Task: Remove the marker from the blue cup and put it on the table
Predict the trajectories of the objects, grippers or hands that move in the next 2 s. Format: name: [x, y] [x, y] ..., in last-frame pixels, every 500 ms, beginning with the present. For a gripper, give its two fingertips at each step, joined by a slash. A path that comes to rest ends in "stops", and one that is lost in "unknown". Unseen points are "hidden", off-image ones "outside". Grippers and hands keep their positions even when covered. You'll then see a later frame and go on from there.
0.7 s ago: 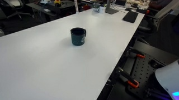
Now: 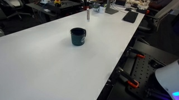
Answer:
white marker with red cap: [88, 13] [86, 24] [87, 30] [85, 31] [84, 32]
gripper: [86, 6]/[87, 6] [84, 18]/[86, 19] [85, 23]/[86, 23] [83, 24]/[87, 25] [84, 24]/[87, 25]

